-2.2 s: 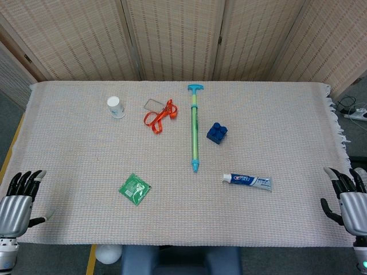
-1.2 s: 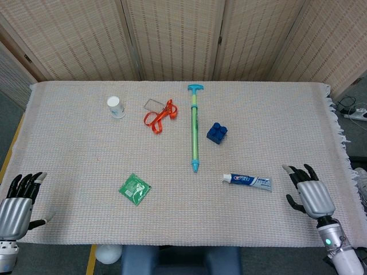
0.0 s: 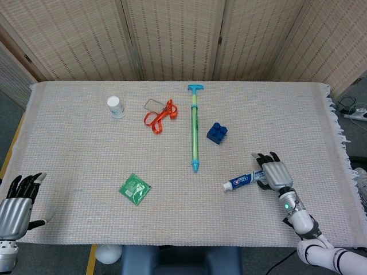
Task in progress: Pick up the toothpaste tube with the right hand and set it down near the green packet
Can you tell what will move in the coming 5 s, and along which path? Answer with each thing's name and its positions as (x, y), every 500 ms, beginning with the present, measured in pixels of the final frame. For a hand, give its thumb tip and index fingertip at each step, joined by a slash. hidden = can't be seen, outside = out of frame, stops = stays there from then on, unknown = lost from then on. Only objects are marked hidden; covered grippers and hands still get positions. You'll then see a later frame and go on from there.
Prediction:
blue and white toothpaste tube: (247, 179) (247, 179) (247, 179) (247, 180) (244, 182) (231, 180) (189, 178) (167, 178) (157, 179) (153, 179) (153, 178)
left robot hand: (54, 213)/(46, 174) (54, 213)/(45, 173) (52, 214)/(44, 174) (53, 213)/(45, 174) (54, 211)/(47, 172) (70, 197)/(65, 157) (99, 188)/(95, 148) (125, 193)/(124, 152) (131, 191)/(129, 152) (133, 190)/(130, 151) (132, 188)/(129, 150)
right robot hand: (258, 182)/(252, 154) (247, 188)/(236, 166) (243, 189)/(235, 173) (243, 187)/(237, 175) (240, 186)/(237, 175) (226, 184)/(222, 174) (187, 183)/(181, 171) (165, 183)/(159, 171) (157, 184)/(151, 171) (152, 184)/(147, 171) (152, 183)/(146, 171)

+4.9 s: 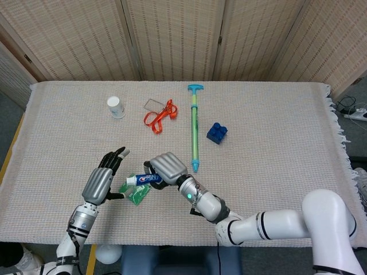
blue and white toothpaste tube: (153, 178) (154, 178) (154, 179) (155, 180) (157, 181) (159, 182) (161, 183) (186, 183) (201, 184) stops
left robot hand: (132, 188)/(129, 150) (132, 186)/(128, 149) (131, 184)/(127, 149) (130, 183)/(125, 148) (128, 182)/(123, 147) (128, 183)/(124, 147) (127, 182)/(124, 147) (109, 175)/(105, 144) (100, 177)/(96, 145) (81, 176)/(76, 145) (46, 184)/(37, 153)
right robot hand: (151, 183)/(146, 171) (152, 183)/(147, 171) (152, 184)/(147, 171) (153, 185)/(148, 171) (154, 186)/(150, 172) (155, 187)/(150, 174) (156, 188)/(151, 175) (184, 188)/(178, 175) (200, 186)/(191, 173) (221, 172)/(209, 153) (292, 178)/(287, 150)

